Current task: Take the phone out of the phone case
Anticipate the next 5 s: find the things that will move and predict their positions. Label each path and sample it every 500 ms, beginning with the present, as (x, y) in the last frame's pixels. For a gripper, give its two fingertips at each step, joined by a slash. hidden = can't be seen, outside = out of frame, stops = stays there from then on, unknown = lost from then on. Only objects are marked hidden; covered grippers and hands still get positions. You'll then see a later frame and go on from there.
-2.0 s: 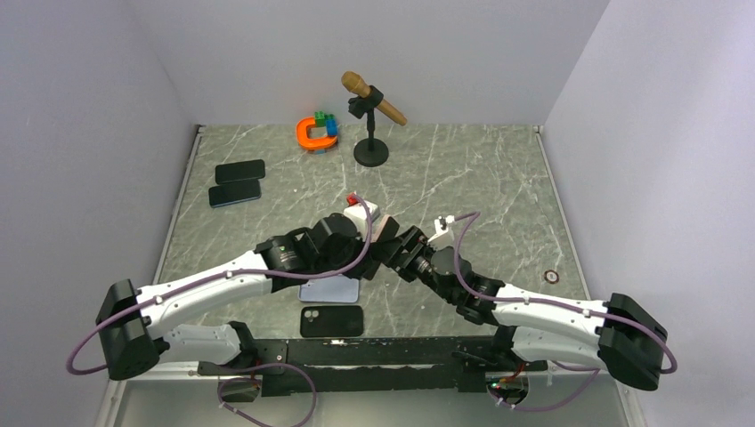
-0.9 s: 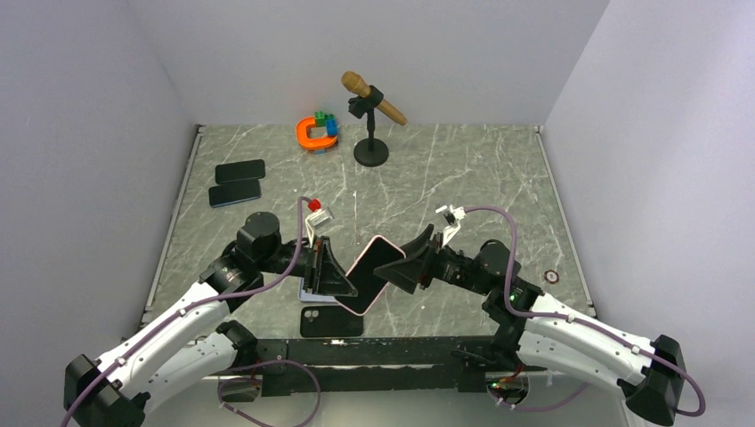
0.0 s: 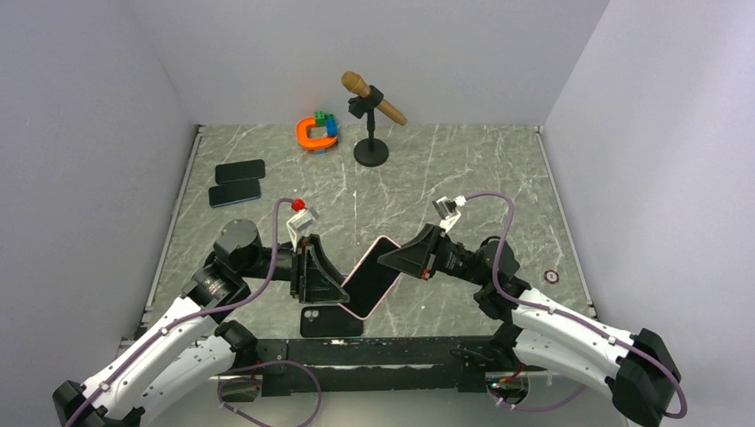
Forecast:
dark smartphone: (372, 277) (373, 281) (375, 280) (376, 279) (376, 274) (384, 263) (390, 265) (384, 268) (378, 267) (385, 236) (388, 236)
pink phone case: (372, 277) (373, 281) (375, 280) (376, 279) (376, 274) (384, 263) (390, 265) (384, 266) (378, 267) (385, 236) (388, 236)
robot's left gripper: (351, 287)/(350, 296) (351, 292)/(349, 301) (350, 295)/(347, 301) (350, 295)/(345, 303) (350, 293)/(346, 298) (359, 277)/(353, 282) (358, 275)/(351, 279) (364, 260)/(363, 261) (353, 241)/(357, 254) (357, 261)/(356, 270) (360, 256)/(358, 260)
robot's right gripper: (379, 256)/(378, 256) (381, 258)/(380, 257) (382, 257)/(382, 256) (383, 255)/(382, 255) (382, 252)/(380, 252) (394, 243)/(391, 242) (396, 248)/(394, 243) (371, 272)/(369, 267) (388, 225)/(388, 223) (387, 207)/(386, 209) (391, 207)/(389, 208)

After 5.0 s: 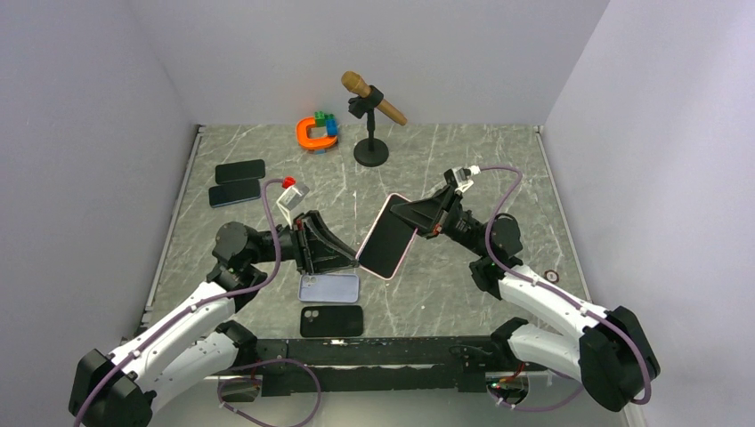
dark smartphone: (388, 236) (389, 236) (388, 238) (379, 242) (375, 244) (363, 230) (387, 242) (393, 244) (396, 248) (393, 249) (374, 233)
pink phone case: (388, 236) (389, 236) (388, 238) (379, 242) (375, 244) (363, 230) (387, 242) (391, 244) (395, 248) (393, 249) (374, 233)
robot's left gripper: (360, 256)/(358, 260) (362, 257)/(360, 260) (362, 260)/(361, 263) (367, 277)/(365, 282) (367, 270)/(368, 271) (345, 245)/(347, 245) (337, 257)/(353, 270) (365, 284)/(366, 288) (373, 283)/(373, 286) (385, 278)/(387, 278) (380, 257)/(380, 256)
robot's right gripper: (391, 207)/(389, 208) (392, 207)/(390, 208) (390, 208)/(388, 209) (362, 212)/(361, 212) (361, 208)/(360, 208) (356, 200)/(356, 202) (384, 208)/(382, 210) (387, 209)/(386, 211) (389, 212)/(388, 213) (378, 219)/(378, 219) (371, 226)/(371, 230)

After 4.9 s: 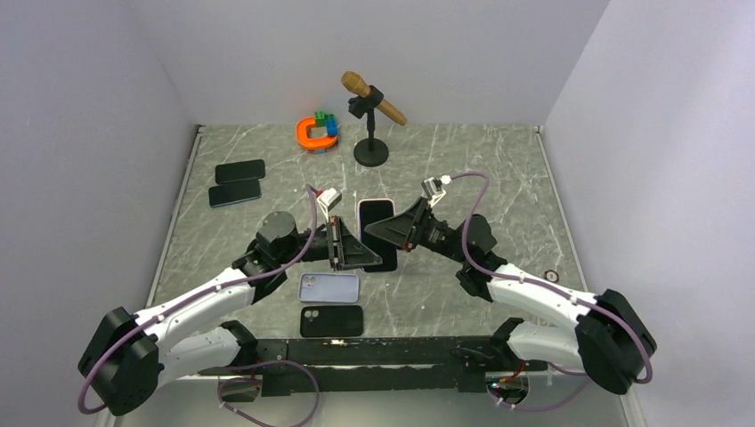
dark smartphone: (377, 235) (353, 219) (342, 212) (339, 215) (322, 217) (265, 221) (265, 233) (263, 224) (242, 237) (232, 225) (230, 223)
pink phone case: (377, 235) (353, 219) (342, 212) (342, 215) (372, 229) (340, 238) (331, 255) stops
robot's left gripper: (381, 259)/(382, 259) (360, 238)/(360, 237) (355, 233)/(354, 232) (353, 249)/(352, 248) (331, 225)/(332, 225) (277, 245)/(279, 244) (280, 252)/(281, 251) (277, 231)/(278, 230) (252, 233)/(252, 232) (243, 222)/(240, 209) (249, 231)/(243, 201)
robot's right gripper: (366, 226)/(366, 229) (386, 235)/(384, 239) (354, 241)/(353, 243) (358, 247)/(358, 248) (373, 236)/(375, 236) (352, 259)/(354, 259) (339, 267)/(352, 261) (363, 252)/(390, 243) (383, 251)/(409, 244) (394, 256)/(418, 251) (394, 260)/(417, 257)

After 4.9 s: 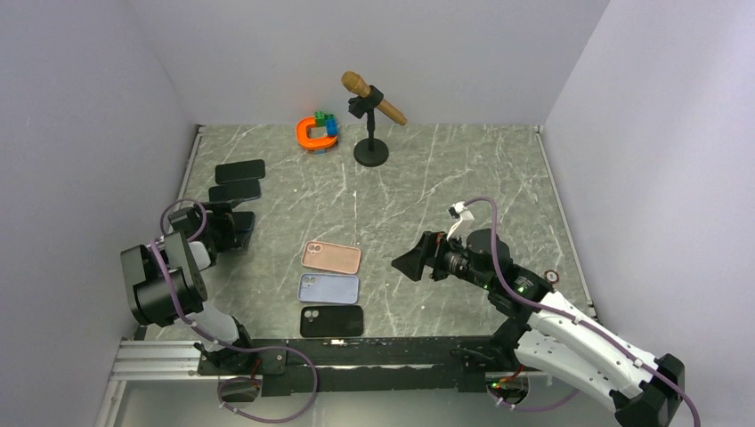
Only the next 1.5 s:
robot's left gripper: (249, 229)/(242, 200) (261, 235)/(258, 205) (288, 223)/(311, 215) (248, 197)/(281, 215)
robot's right gripper: (393, 261)/(417, 257) (398, 256)/(420, 254) (436, 235)/(464, 243) (481, 203)/(513, 212)

